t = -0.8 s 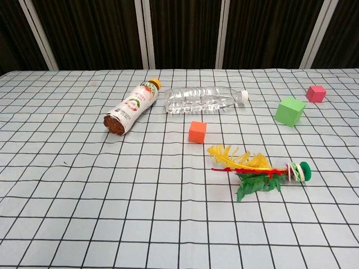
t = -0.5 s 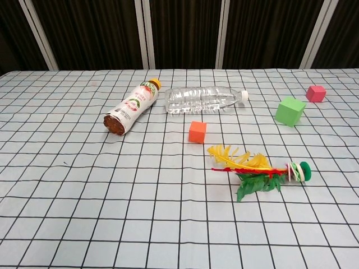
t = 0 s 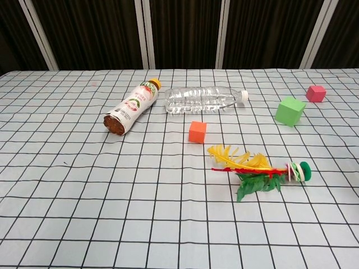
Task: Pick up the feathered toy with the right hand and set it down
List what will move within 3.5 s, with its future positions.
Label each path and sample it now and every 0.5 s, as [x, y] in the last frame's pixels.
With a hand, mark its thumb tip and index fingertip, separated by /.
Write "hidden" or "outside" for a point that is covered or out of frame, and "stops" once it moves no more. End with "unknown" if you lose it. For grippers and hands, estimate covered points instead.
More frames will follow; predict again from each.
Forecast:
feathered shuttlecock toy: [260, 171] [260, 171] [260, 171] [260, 171] [259, 173] [265, 158] [296, 136] [323, 139]
right robot hand: outside [266, 162]/[263, 144] [240, 175]/[238, 158] [229, 177]/[228, 165] [224, 175]/[225, 169] [243, 145]/[244, 141] [304, 110]/[305, 98] outside

